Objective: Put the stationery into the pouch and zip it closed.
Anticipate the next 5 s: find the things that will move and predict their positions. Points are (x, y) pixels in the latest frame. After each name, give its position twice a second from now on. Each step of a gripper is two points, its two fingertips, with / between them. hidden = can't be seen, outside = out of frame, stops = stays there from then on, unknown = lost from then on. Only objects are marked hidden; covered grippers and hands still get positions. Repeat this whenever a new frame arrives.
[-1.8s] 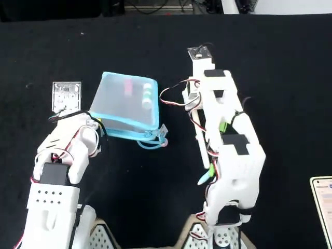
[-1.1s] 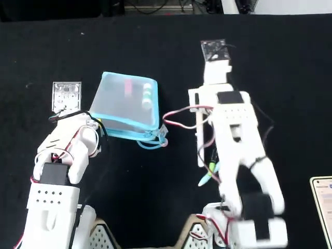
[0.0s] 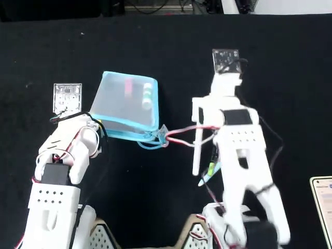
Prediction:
white pen: (199, 142) (196, 151) (196, 157) (196, 157) (194, 154) (185, 139) (175, 125) (158, 119) (128, 122) (121, 118) (123, 128)
right gripper: (197, 115)/(204, 115) (193, 123)/(200, 123) (194, 126)/(204, 126) (194, 128)/(204, 128) (192, 125)/(199, 125) (180, 113)/(189, 111) (168, 101)/(178, 97) (151, 101)/(162, 95) (123, 111)/(131, 104) (117, 114)/(124, 107) (128, 138)/(134, 130)

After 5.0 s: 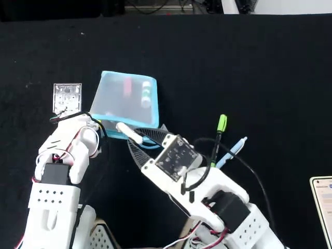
white pen: (123, 128) (116, 123) (123, 108) (122, 96) stops
green and black marker: (217, 146) (217, 146) (217, 146) hidden (217, 146) (217, 146) (210, 142) (199, 148) (193, 151) (192, 151) (196, 144)
right gripper: (128, 138)/(134, 130) (124, 139)/(131, 131) (120, 131)/(136, 119) (160, 111)/(179, 98) (216, 113)/(237, 112) (214, 125)/(232, 127) (209, 121)/(218, 122) (195, 126)/(204, 125) (187, 127)/(197, 126) (186, 127)/(194, 126) (188, 117)/(196, 115)

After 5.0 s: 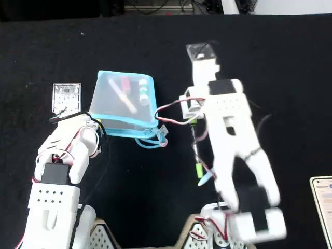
translucent blue zipper pouch: (125, 104) (125, 104) (125, 104) (125, 104) (124, 104) (123, 106) (122, 107) (122, 108) (124, 111) (120, 105) (120, 104)
green and black marker: (196, 144) (165, 124) (139, 108) (131, 107) (127, 107) (128, 118) (130, 130) (134, 135) (137, 113) (133, 117) (126, 123)
white and green glue stick: (144, 93) (144, 93) (144, 93) (144, 93) (144, 93) (142, 94) (141, 96) (141, 96) (140, 96) (137, 92) (137, 90)
left gripper: (88, 119)/(91, 120) (88, 119)/(91, 120) (88, 119)/(91, 120) (88, 119)/(91, 120) (88, 119)/(91, 120) (88, 120)/(91, 121) (88, 120)/(91, 121) (89, 121)/(92, 122) (89, 123)/(92, 125) (84, 115)/(88, 115) (86, 112)/(89, 112)
right gripper: (188, 117)/(196, 115) (156, 109)/(166, 103) (130, 103)/(141, 94) (124, 104)/(135, 95) (121, 105)/(132, 96) (127, 118)/(137, 109) (132, 131)/(143, 121) (138, 135)/(149, 126) (133, 107)/(145, 100) (137, 120)/(147, 112) (133, 133)/(142, 124)

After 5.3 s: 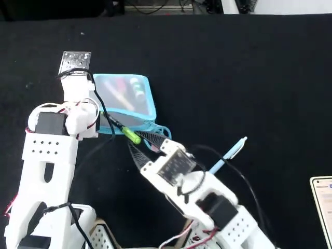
green and black marker: (120, 127) (118, 114) (116, 101) (115, 95) stops
light blue pen: (223, 161) (223, 161) (223, 161) (223, 161) (223, 161) (223, 161) (218, 150) (212, 144) (208, 149) stops
right gripper: (128, 140)/(136, 131) (159, 126)/(173, 119) (190, 112)/(209, 107) (213, 117)/(233, 117) (231, 135)/(248, 142) (235, 141)/(243, 148) (222, 126)/(229, 128) (206, 117)/(214, 117) (198, 124)/(208, 121) (197, 126)/(208, 123) (197, 125)/(204, 123)

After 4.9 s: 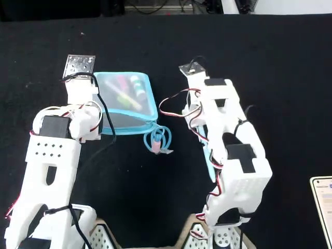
light blue pen: (206, 149) (206, 144) (183, 127) (158, 116) (132, 124) (123, 120) (121, 120) (118, 121) (121, 118) (124, 115) (127, 112)
right gripper: (197, 126)/(204, 124) (195, 119)/(202, 117) (174, 112)/(183, 108) (152, 110)/(163, 103) (128, 121)/(138, 112) (120, 121)/(129, 113) (123, 130)/(130, 121) (126, 139)/(131, 129) (136, 133)/(145, 123) (145, 127)/(158, 117) (155, 121)/(172, 110)

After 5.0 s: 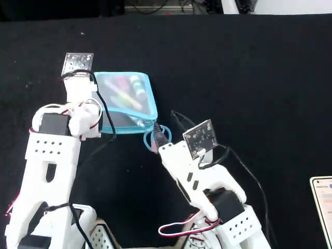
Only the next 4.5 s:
translucent blue zipper pouch: (123, 103) (119, 109) (108, 112) (110, 108) (112, 104) (110, 104) (110, 104) (111, 104) (112, 105) (114, 106)
white pen: (123, 95) (119, 107) (109, 113) (112, 107) (117, 99) (116, 99) (116, 99) (117, 99) (118, 98) (120, 98)
green and black marker: (116, 95) (114, 105) hidden hidden hidden hidden hidden hidden hidden (116, 99)
light blue pen: (127, 112) (126, 114) (115, 115) (115, 109) (116, 101) (115, 101) (115, 101) (116, 101) (117, 101) (119, 102)
pink eraser: (123, 84) hidden hidden hidden (110, 93) (109, 93) (109, 93) (109, 93) (111, 92) (112, 91)
white and green glue stick: (138, 88) hidden hidden hidden (133, 95) stops
left gripper: (90, 112)/(93, 113) (81, 104)/(84, 104) (69, 102)/(72, 102) (71, 102)/(74, 103) (75, 104)/(78, 105) (73, 104)/(76, 104) (73, 104)/(76, 104) (73, 104)/(76, 105) (75, 106)/(79, 107) (78, 108)/(81, 109)
right gripper: (155, 121)/(172, 110) (165, 119)/(182, 110) (170, 119)/(187, 111) (145, 134)/(161, 120) (136, 135)/(151, 118) (138, 134)/(152, 118) (138, 132)/(152, 118) (133, 128)/(146, 117) (133, 132)/(143, 122) (134, 136)/(140, 128)

